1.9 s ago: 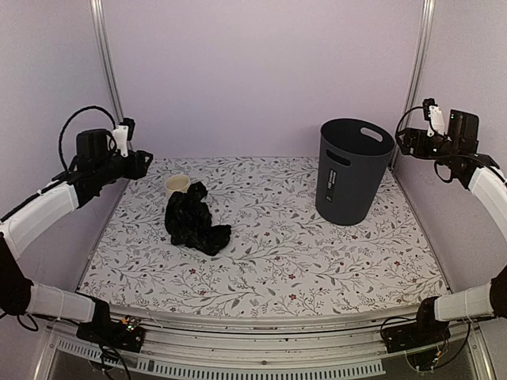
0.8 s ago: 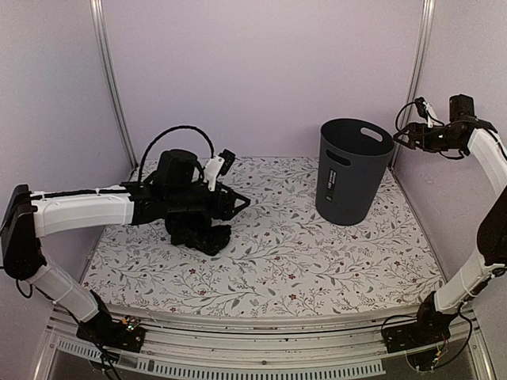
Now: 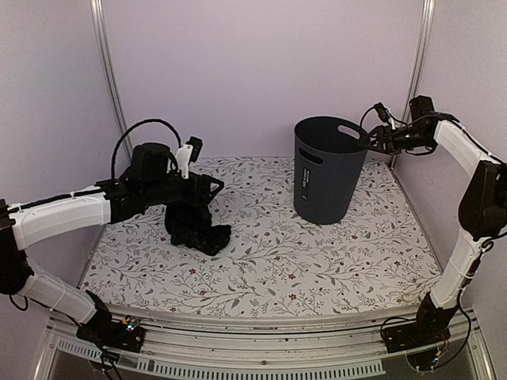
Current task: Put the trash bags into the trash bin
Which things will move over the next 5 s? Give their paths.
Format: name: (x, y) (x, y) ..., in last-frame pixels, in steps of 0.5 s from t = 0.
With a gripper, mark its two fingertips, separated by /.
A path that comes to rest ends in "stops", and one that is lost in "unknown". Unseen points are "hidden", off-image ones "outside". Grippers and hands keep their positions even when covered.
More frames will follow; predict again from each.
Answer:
black plastic trash bag: (193, 222) (193, 222) (193, 222) (194, 224) (195, 226) (195, 226) (194, 224) (194, 223) (193, 236) (190, 254) (191, 251)
dark grey trash bin: (329, 169) (316, 170) (307, 172) stops
robot's left gripper: (204, 180)/(222, 185) (173, 191)/(192, 190) (179, 186)/(195, 187) (204, 186)/(218, 188) (227, 216)/(227, 216) (188, 201)/(207, 197) (199, 199)/(216, 190) (209, 193)/(209, 193) (218, 185)/(218, 185) (203, 212)/(203, 212) (199, 212)/(199, 212)
robot's right gripper: (359, 145)/(367, 148) (340, 144)/(349, 146) (361, 162)/(369, 157) (328, 204)/(330, 190) (313, 219)/(315, 205) (291, 231)/(292, 217) (289, 230)/(291, 217) (287, 232)/(289, 218) (276, 234)/(279, 222) (243, 246)/(249, 228) (219, 270)/(222, 249)

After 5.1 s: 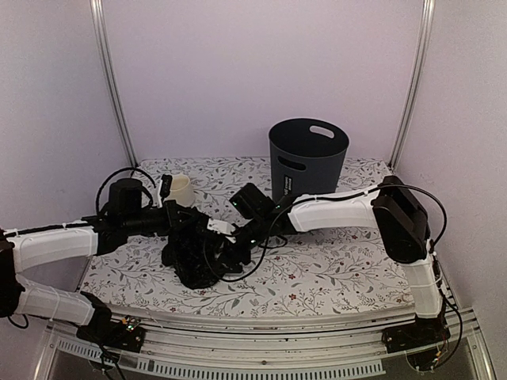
black plastic trash bag: (193, 251) (190, 244) (217, 227) (235, 236) (212, 236) (213, 237) (213, 237) (215, 237) (216, 236) (221, 232) (243, 211)
dark grey trash bin: (307, 172) (307, 172) (307, 172) (307, 172) (307, 172) (307, 172) (312, 168) (326, 159) stops
robot's left gripper: (197, 215)/(197, 215) (189, 213)/(189, 213) (167, 204)/(167, 204) (173, 223)/(181, 216) (163, 204)/(177, 199) (173, 216)/(189, 213) (169, 227)/(186, 224) (176, 235)/(190, 231) (180, 236)/(194, 231) (181, 237)/(194, 232) (170, 239)/(186, 237)
robot's right gripper: (214, 272)/(217, 252) (219, 261)/(220, 260) (261, 236)/(262, 235) (283, 250)/(286, 242) (293, 233)/(296, 227) (258, 203)/(262, 195) (258, 200)/(263, 195) (285, 206)/(293, 199) (248, 234)/(252, 219) (247, 228)/(247, 227) (268, 207)/(269, 207)

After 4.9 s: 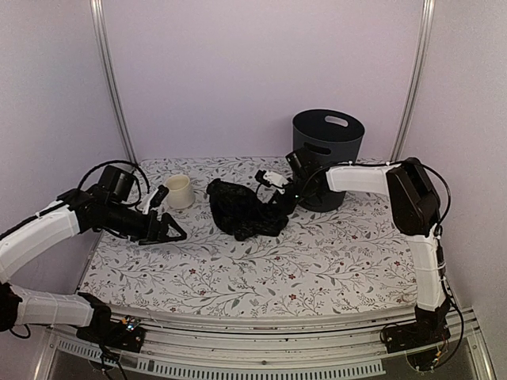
black plastic trash bag: (243, 211) (243, 211) (243, 212) (243, 212) (246, 215) (253, 222) (245, 222) (233, 211) (230, 212) (227, 213) (226, 214)
robot's left gripper: (170, 239)/(186, 237) (197, 183)/(212, 209) (203, 184)/(210, 212) (197, 199)/(201, 222) (205, 203)/(206, 206) (223, 207)/(223, 207) (210, 216)/(210, 216) (209, 218)/(209, 218) (210, 224)/(210, 224) (209, 235)/(209, 235) (209, 236)/(209, 236)
robot's right gripper: (268, 207)/(269, 207) (265, 200)/(265, 199) (264, 203)/(264, 203) (264, 204)/(264, 203) (265, 201)/(265, 200) (286, 175)/(294, 165) (307, 237)/(313, 232) (280, 222)/(285, 222) (274, 210)/(279, 212) (267, 197)/(272, 199) (257, 190)/(262, 192)

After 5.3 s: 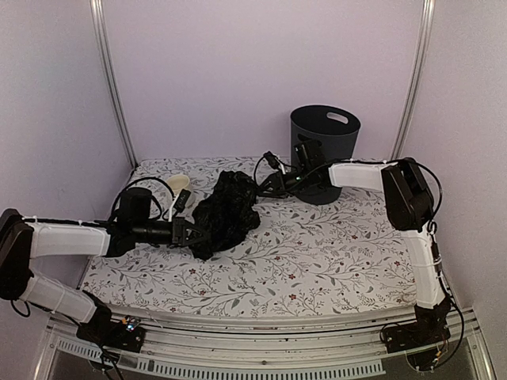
black plastic trash bag: (226, 215) (224, 216) (232, 214) (241, 212) (247, 195) (246, 157) (236, 128) (252, 187) (242, 148) (223, 74) (237, 165)
robot's left gripper: (209, 235)/(209, 235) (209, 237)/(209, 237) (206, 234)/(206, 234) (185, 219)/(185, 219) (185, 209)/(185, 209) (186, 81)/(186, 81) (195, 241)/(195, 241) (191, 171)/(191, 171) (192, 104)/(192, 104) (180, 132)/(180, 132) (170, 124)/(170, 124)
robot's right gripper: (256, 193)/(260, 194) (251, 195)/(253, 197) (253, 185)/(253, 185) (289, 170)/(289, 170) (310, 186)/(310, 186) (296, 77)/(296, 76) (295, 226)/(295, 226) (294, 145)/(294, 145) (282, 108)/(282, 108) (286, 119)/(286, 119) (296, 127)/(296, 126)

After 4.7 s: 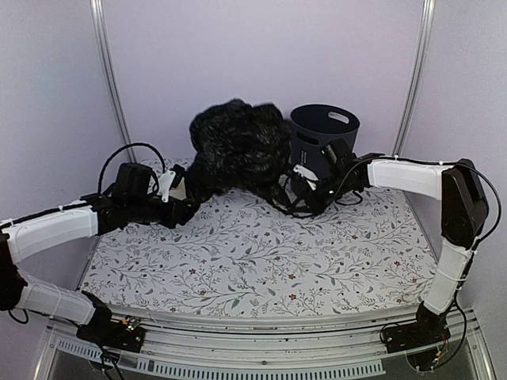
black plastic trash bag: (240, 150) (236, 174) (233, 166) (220, 39) (241, 171) (242, 215) (232, 132) (211, 54) (211, 136) (223, 194) (227, 153)
robot's left gripper: (191, 208)/(191, 208) (185, 138)/(185, 138) (190, 115)/(190, 115) (164, 69)/(164, 69) (187, 154)/(187, 154) (186, 145)/(186, 145) (180, 76)/(180, 76) (185, 102)/(185, 102) (159, 113)/(159, 113) (177, 146)/(177, 146) (166, 65)/(166, 65)
robot's right gripper: (290, 206)/(290, 206) (296, 117)/(296, 117) (282, 118)/(282, 118) (303, 46)/(303, 46) (289, 177)/(289, 177) (287, 123)/(287, 123) (288, 83)/(288, 82) (278, 71)/(279, 71) (281, 145)/(281, 145) (284, 132)/(285, 132) (289, 70)/(289, 70)

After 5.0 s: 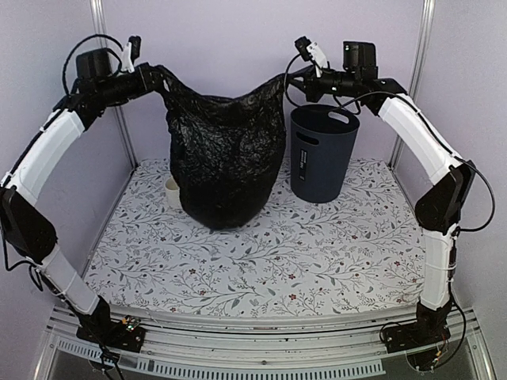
black plastic trash bag: (227, 154) (227, 131) (219, 158) (220, 175) (217, 112) (207, 126) (211, 164) (219, 192) (215, 170) (221, 178) (210, 191)
robot's left gripper: (168, 74)/(168, 74) (163, 93)/(163, 93) (156, 125)/(156, 125) (171, 144)/(171, 144) (146, 59)/(146, 59) (179, 168)/(179, 168) (170, 142)/(170, 142) (168, 119)/(168, 119) (165, 119)/(165, 119) (162, 110)/(162, 110) (158, 111)/(158, 111)
robot's right gripper: (287, 79)/(287, 79) (289, 66)/(289, 66) (290, 143)/(290, 143) (284, 129)/(284, 128) (293, 56)/(293, 56) (282, 148)/(282, 148) (288, 148)/(288, 148) (290, 131)/(290, 131) (294, 111)/(294, 111) (291, 113)/(292, 111) (317, 115)/(322, 105)

